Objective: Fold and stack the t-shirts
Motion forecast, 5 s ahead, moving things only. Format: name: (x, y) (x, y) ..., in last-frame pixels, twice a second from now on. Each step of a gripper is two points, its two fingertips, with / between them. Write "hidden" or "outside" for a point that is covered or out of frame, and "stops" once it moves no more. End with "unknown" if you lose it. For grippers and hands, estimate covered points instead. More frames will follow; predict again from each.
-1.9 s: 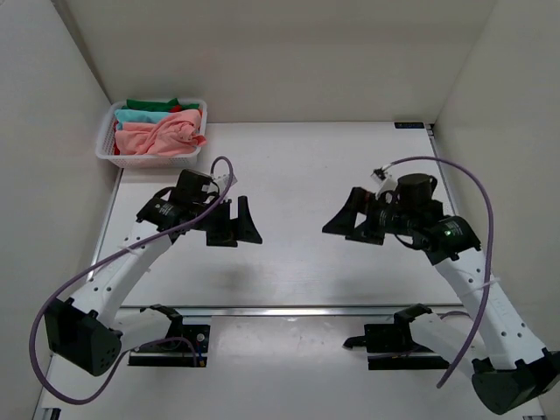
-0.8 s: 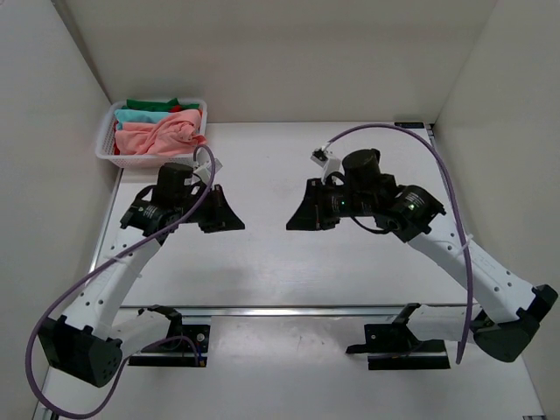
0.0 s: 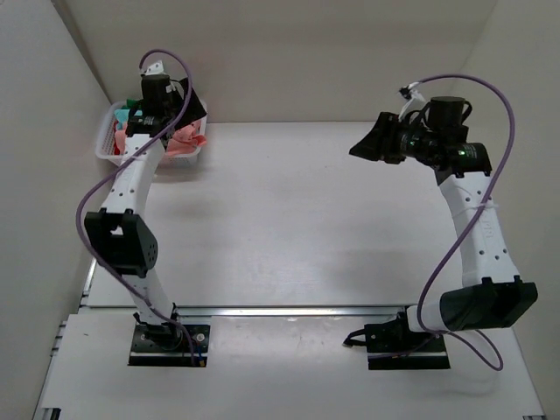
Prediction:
pink t-shirt: (163, 136) (163, 136) (163, 125) (211, 60) (264, 164) (275, 185) (275, 185) (275, 185) (275, 185) (273, 194) (275, 194)
robot's left gripper: (176, 121)/(202, 109) (173, 134)/(198, 125) (173, 99)/(177, 98) (207, 52)/(211, 50) (241, 204)/(253, 194) (219, 218)/(234, 205) (211, 213)/(223, 201) (192, 202)/(203, 189) (200, 188)/(211, 181) (223, 215)/(223, 215) (221, 206)/(221, 206)
robot's right gripper: (351, 151)/(361, 152) (336, 164)/(345, 166) (346, 164)/(352, 166) (358, 167)/(358, 167) (350, 187)/(359, 188) (333, 202)/(341, 202) (335, 212)/(343, 213) (341, 212)/(349, 213) (341, 215)/(349, 216) (347, 210)/(355, 212) (341, 208)/(349, 211)

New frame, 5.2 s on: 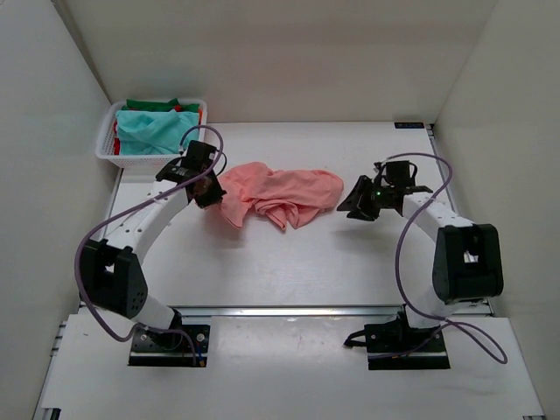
pink t-shirt: (277, 193) (277, 193) (275, 192) (281, 153) (284, 172) (275, 214) (284, 227) (280, 202) stops
robot's left gripper: (219, 201)/(219, 201) (216, 202)/(216, 202) (205, 178)/(205, 178) (187, 80)/(187, 80) (133, 112)/(133, 112) (164, 97)/(164, 97) (241, 106)/(244, 105) (202, 168)/(210, 165) (199, 259)/(212, 255) (198, 288)/(212, 280) (210, 276)/(210, 276)
robot's right gripper: (339, 209)/(346, 213) (324, 198)/(330, 207) (341, 181)/(341, 181) (377, 122)/(377, 122) (429, 153)/(429, 153) (418, 138)/(418, 138) (343, 143)/(357, 147) (375, 159)/(389, 165) (375, 245)/(392, 251) (378, 250)/(396, 257) (379, 262)/(380, 262)

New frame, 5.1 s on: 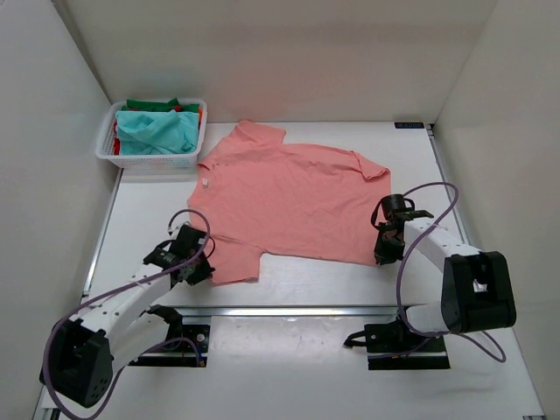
pink t-shirt: (281, 203) (287, 186) (285, 198) (288, 182) (295, 162) (297, 222) stops
robot's left gripper: (210, 274)/(210, 274) (213, 203)/(213, 203) (205, 219)/(205, 219) (217, 92)/(217, 91) (205, 185)/(205, 184) (212, 259)/(212, 259) (219, 221)/(219, 221) (223, 214)/(224, 214) (227, 202)/(229, 201) (221, 189)/(233, 185) (222, 244)/(231, 242)
robot's right gripper: (379, 261)/(379, 261) (389, 223)/(389, 223) (393, 240)/(393, 240) (398, 114)/(398, 114) (393, 204)/(393, 204) (394, 252)/(394, 252) (398, 262)/(398, 262) (398, 263)/(398, 263) (399, 263)/(399, 263) (393, 239)/(412, 264) (380, 251)/(404, 269)

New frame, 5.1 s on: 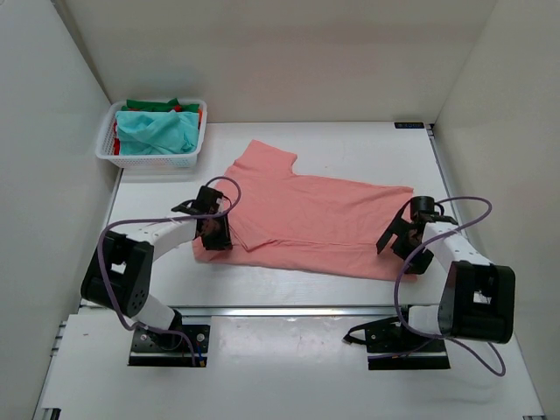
pink t-shirt: (299, 220) (294, 226) (286, 231) (286, 231) (286, 231) (286, 231) (286, 231) (286, 231) (287, 232) (288, 238) (288, 246)
robot's left gripper: (223, 248)/(232, 246) (218, 273)/(224, 271) (212, 231)/(223, 227) (224, 165)/(243, 161) (213, 151)/(233, 146) (214, 162)/(233, 157) (226, 163)/(226, 163) (230, 163)/(230, 163) (221, 162)/(221, 162) (213, 189)/(213, 189) (203, 219)/(203, 219)
robot's right gripper: (380, 252)/(405, 269) (371, 248)/(399, 257) (366, 223)/(396, 228) (379, 196)/(390, 198) (373, 174)/(391, 179) (370, 180)/(388, 185) (369, 181)/(386, 187) (379, 184)/(379, 184) (379, 187)/(379, 187) (381, 200)/(381, 200) (391, 208)/(391, 208)

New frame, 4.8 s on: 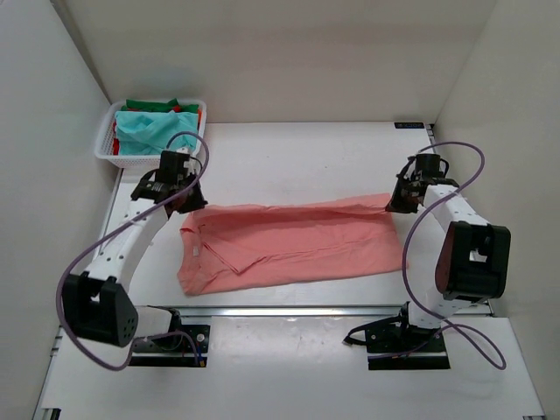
pink t-shirt: (288, 244) (288, 248) (289, 250) (289, 251) (290, 250) (294, 237) (270, 226) stops
robot's left gripper: (203, 205)/(203, 205) (204, 239)/(204, 239) (206, 255)/(206, 255) (208, 246)/(215, 244) (227, 250)/(234, 249) (272, 172)/(275, 172) (271, 159)/(272, 158) (273, 129)/(275, 128) (248, 242)/(257, 241) (233, 289)/(246, 287) (235, 301)/(247, 299)
robot's right gripper: (388, 208)/(388, 208) (390, 222)/(390, 222) (391, 231)/(391, 231) (376, 218)/(390, 222) (361, 239)/(371, 241) (320, 288)/(327, 289) (265, 288)/(274, 286) (278, 243)/(291, 236) (310, 271)/(314, 271) (307, 294)/(317, 296) (294, 300)/(304, 302)

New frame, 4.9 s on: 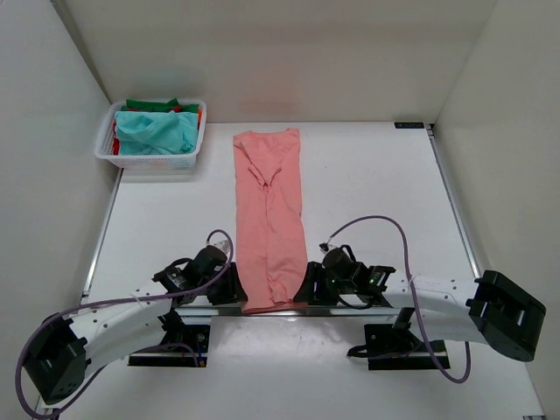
pink t-shirt: (270, 221) (271, 223) (270, 208) (269, 195) (269, 186) (270, 185) (270, 185) (270, 186) (273, 227) (274, 213) (274, 198)
robot's left gripper: (236, 299)/(247, 297) (238, 303)/(238, 303) (240, 277)/(240, 277) (237, 212)/(237, 212) (235, 187)/(240, 184) (229, 199)/(240, 191) (228, 241)/(241, 233) (246, 233)/(246, 233) (233, 279)/(233, 279) (235, 247)/(235, 247) (242, 174)/(243, 174)
robot's right gripper: (295, 300)/(305, 302) (305, 306)/(305, 306) (305, 283)/(305, 283) (298, 211)/(298, 211) (295, 179)/(298, 179) (306, 188)/(317, 191) (299, 238)/(313, 242) (305, 232)/(305, 232) (309, 288)/(309, 288) (307, 245)/(307, 245) (312, 175)/(312, 175)

